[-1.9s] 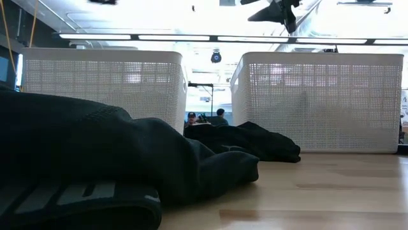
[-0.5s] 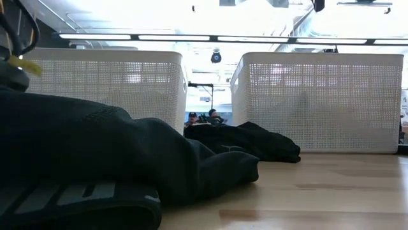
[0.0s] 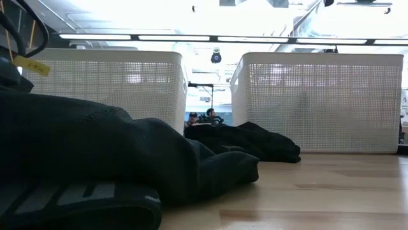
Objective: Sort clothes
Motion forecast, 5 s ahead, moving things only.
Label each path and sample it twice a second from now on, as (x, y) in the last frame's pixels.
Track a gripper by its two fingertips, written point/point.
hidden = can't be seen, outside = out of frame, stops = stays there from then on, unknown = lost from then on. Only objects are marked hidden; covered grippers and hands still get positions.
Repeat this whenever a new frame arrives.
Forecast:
teal garment: hidden (67, 72) (130, 40) (174, 21) (182, 22) (205, 14) hidden hidden hidden hidden hidden
robot's left gripper: outside (43, 109)/(43, 109) (156, 5)/(156, 5) (179, 1)/(179, 1) (180, 2)/(180, 2) (176, 14)/(178, 8) (174, 18)/(177, 10) (175, 15)/(178, 6) (175, 15)/(178, 6) (175, 15)/(178, 7) (172, 20)/(175, 12)
robot's right gripper: outside outside/(285, 10) outside/(261, 2) outside/(209, 0) outside/(189, 2) outside (311, 45)/(311, 45) (296, 110)/(297, 110) (297, 81)/(305, 83) (282, 101)/(292, 103) (286, 105)/(297, 109)

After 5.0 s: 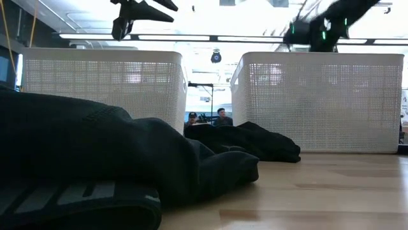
black underwear with lettered waistband: (105, 161) (105, 161) (105, 161) (108, 160) (95, 152) (106, 116) (140, 64) (149, 42) (133, 54) hidden hidden
robot's left gripper: (172, 20)/(175, 12) (142, 12)/(139, 1) (131, 39)/(112, 24) (109, 123)/(39, 108) (89, 181)/(71, 187) (78, 110)/(77, 110) outside (136, 3)/(136, 3) (95, 77)/(95, 77) (95, 78)/(97, 79) (111, 64)/(120, 63)
robot's right gripper: (286, 105)/(297, 109) (272, 27)/(280, 35) (254, 9)/(261, 22) (247, 10)/(254, 25) (247, 11)/(255, 25) (249, 14)/(256, 27) stops

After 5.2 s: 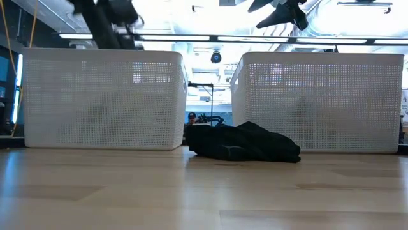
black garment: (242, 143) (242, 143) (242, 143) (242, 144) (244, 145) (245, 122) (256, 51) (294, 7) hidden hidden hidden
robot's left gripper: (123, 83)/(131, 81) (114, 117)/(120, 117) (131, 67)/(136, 64) (139, 60)/(144, 56) (140, 59)/(144, 56) (135, 62)/(140, 59) (133, 64)/(137, 61) (144, 56)/(148, 52) stops
robot's right gripper: (249, 15)/(257, 28) outside/(252, 3) outside/(247, 2) (219, 119)/(222, 120) (227, 168)/(231, 167) (227, 131)/(228, 131) (239, 7)/(239, 7) outside (297, 69)/(297, 69) (295, 109)/(303, 110) (299, 112)/(304, 112)

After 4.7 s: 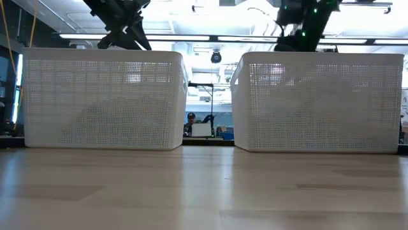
robot's left gripper: (145, 55)/(149, 51) (145, 54)/(150, 49) (159, 1)/outside outside outside outside outside outside outside outside outside
robot's right gripper: (286, 84)/(295, 85) (295, 107)/(296, 107) (225, 16)/(225, 17) (153, 45)/(154, 47) (146, 35)/(150, 47) outside outside outside outside outside (327, 14)/(327, 14)

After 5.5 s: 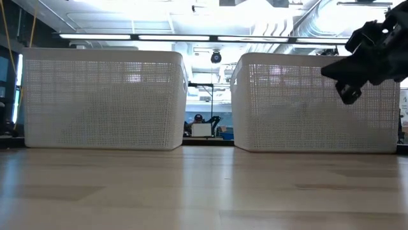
robot's left gripper: outside outside (75, 24)/(71, 15) outside outside outside (99, 38)/(93, 30) (98, 51)/(91, 46) stops

